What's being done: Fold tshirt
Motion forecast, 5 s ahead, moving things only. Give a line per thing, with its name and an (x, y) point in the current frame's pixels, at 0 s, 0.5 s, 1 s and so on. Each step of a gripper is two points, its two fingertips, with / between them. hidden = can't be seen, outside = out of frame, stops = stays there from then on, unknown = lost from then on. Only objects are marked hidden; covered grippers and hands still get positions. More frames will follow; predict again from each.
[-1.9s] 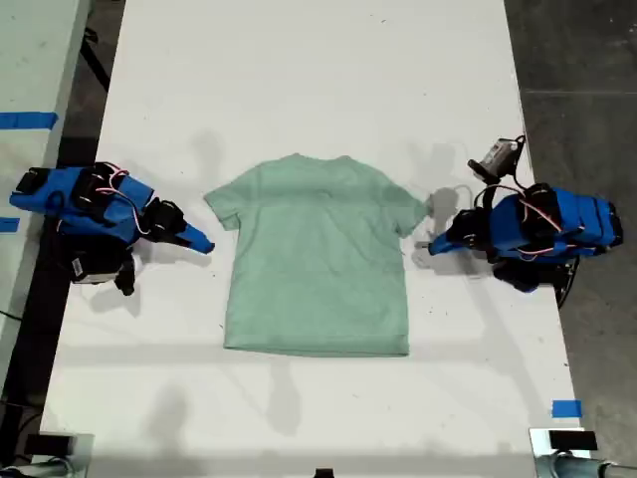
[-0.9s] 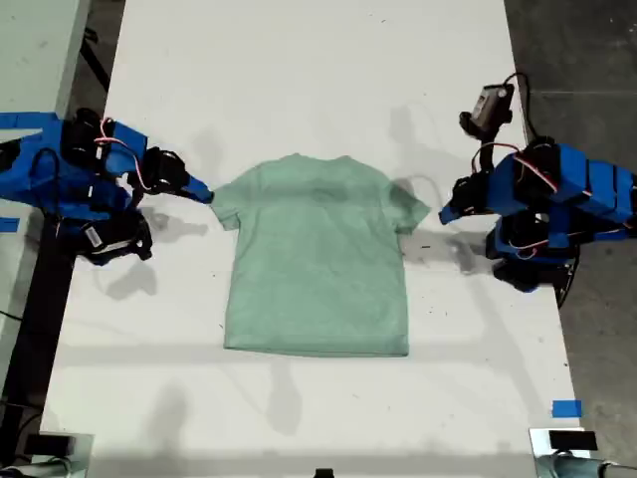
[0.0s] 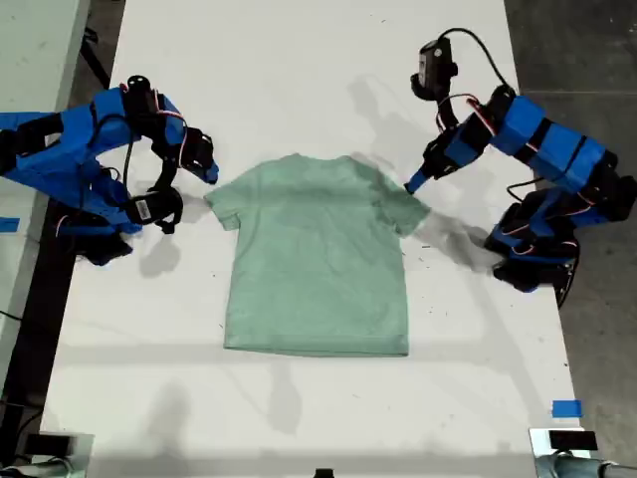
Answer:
robot's left gripper: (211, 179)/(211, 179) (212, 183)/(212, 183) (212, 185)/(212, 185) (217, 186)/(217, 186) (218, 188)/(218, 188) (219, 191)/(219, 191) (221, 191)/(221, 191) (216, 186)/(237, 190) (211, 182)/(241, 188) (220, 192)/(250, 198) (226, 191)/(244, 194)
robot's right gripper: (432, 175)/(415, 185) (427, 196)/(411, 206) (427, 207)/(410, 217) (424, 204)/(423, 204) (405, 191)/(404, 191) (344, 208)/(343, 209) (344, 201)/(326, 213) (371, 189)/(357, 198) (385, 194)/(371, 203) (392, 196)/(379, 205) (401, 197)/(388, 205)

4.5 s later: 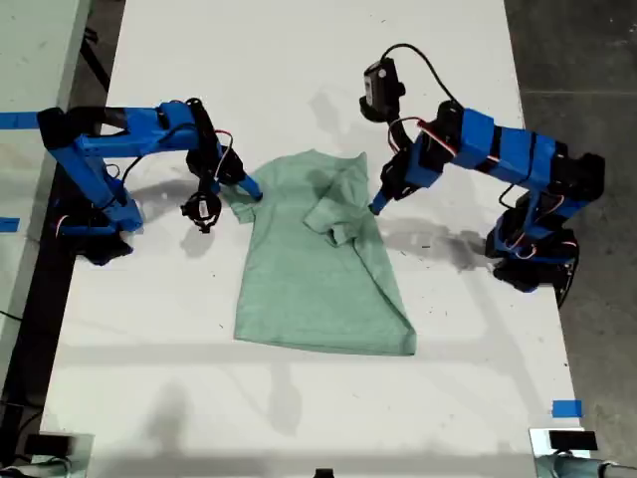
green t-shirt: (317, 258) (317, 258) (295, 244) (284, 237) stops
robot's left gripper: (220, 192)/(250, 198) (226, 191)/(244, 194) (220, 185)/(220, 185) (213, 168)/(213, 168) (261, 172)/(262, 172) (290, 173)/(293, 174) (284, 167)/(313, 176) (270, 234)/(294, 241) (259, 277)/(283, 280) (246, 272)/(269, 273) (245, 275)/(267, 275)
robot's right gripper: (392, 196)/(379, 205) (401, 197)/(388, 205) (402, 199)/(389, 207) (402, 198)/(388, 206) (401, 200)/(388, 208) (401, 201)/(387, 209) (400, 205)/(387, 213) (396, 230)/(383, 239) (389, 266)/(375, 277) (382, 282)/(366, 293) (385, 290)/(367, 304)

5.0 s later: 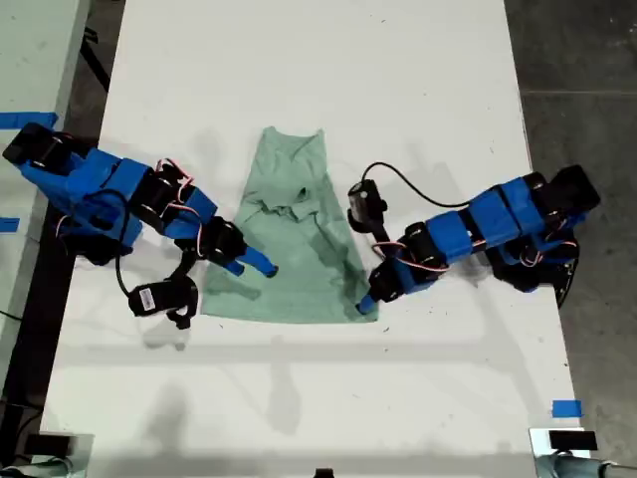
robot's left gripper: (245, 275)/(267, 275) (245, 276)/(267, 277) (245, 276)/(266, 277) (245, 276)/(267, 277) (246, 276)/(268, 277) (248, 277)/(269, 277) (246, 276)/(268, 276) (241, 275)/(265, 276) (241, 275)/(266, 275) (241, 275)/(266, 275) (227, 287)/(255, 290)
robot's right gripper: (385, 290)/(367, 304) (380, 297)/(362, 308) (376, 296)/(374, 297) (390, 295)/(389, 295) (361, 298)/(360, 298) (319, 307)/(318, 307) (340, 267)/(320, 276) (321, 268)/(306, 276) (335, 313)/(325, 323) (345, 270)/(341, 273) (350, 257)/(350, 257)

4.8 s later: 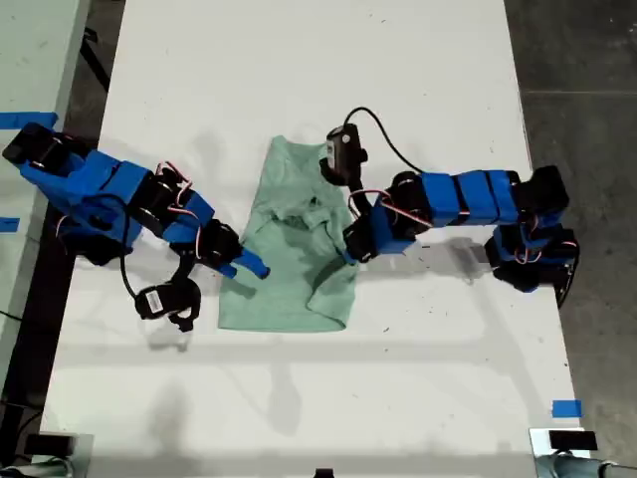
robot's left gripper: (238, 278)/(260, 277) (213, 291)/(242, 298) (207, 297)/(236, 306) (215, 310)/(228, 314) (218, 312)/(218, 312) (227, 316)/(228, 317) (275, 328)/(276, 329) (268, 307)/(302, 321) (243, 324)/(264, 325) (244, 324)/(268, 325) (255, 330)/(278, 334)
robot's right gripper: (350, 257)/(350, 257) (350, 258)/(350, 258) (351, 258)/(351, 258) (353, 264)/(353, 264) (353, 265)/(353, 265) (354, 265)/(354, 265) (353, 269)/(353, 269) (355, 272)/(355, 272) (358, 301)/(346, 309) (346, 312)/(327, 322) (345, 315)/(324, 326)

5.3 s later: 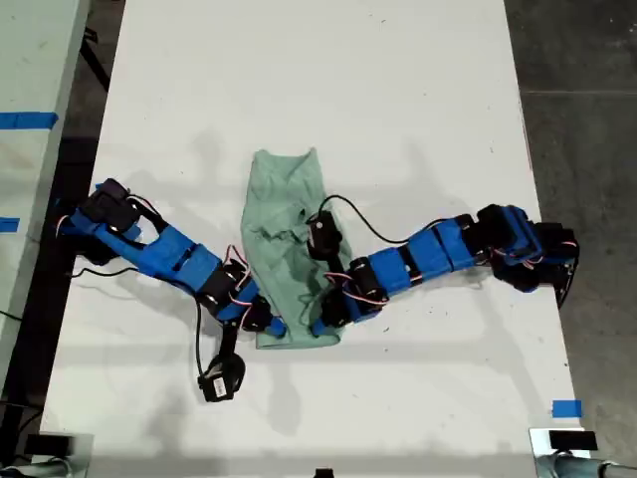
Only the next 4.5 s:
green t-shirt: (296, 251) (293, 252) (288, 263) (284, 255) (287, 233) stops
robot's left gripper: (254, 331)/(276, 335) (265, 337)/(267, 337) (261, 356)/(262, 356) (267, 303)/(268, 304) (280, 240)/(281, 240) (261, 185)/(291, 176) (214, 146)/(235, 129) (215, 183)/(216, 182) (216, 208)/(219, 205) (213, 241)/(218, 238)
robot's right gripper: (340, 317)/(320, 328) (328, 319)/(327, 320) (328, 338)/(327, 339) (309, 271)/(308, 271) (312, 223)/(311, 223) (316, 182)/(298, 186) (382, 158)/(370, 159) (429, 205)/(429, 205) (433, 235)/(432, 235) (433, 232)/(432, 232)

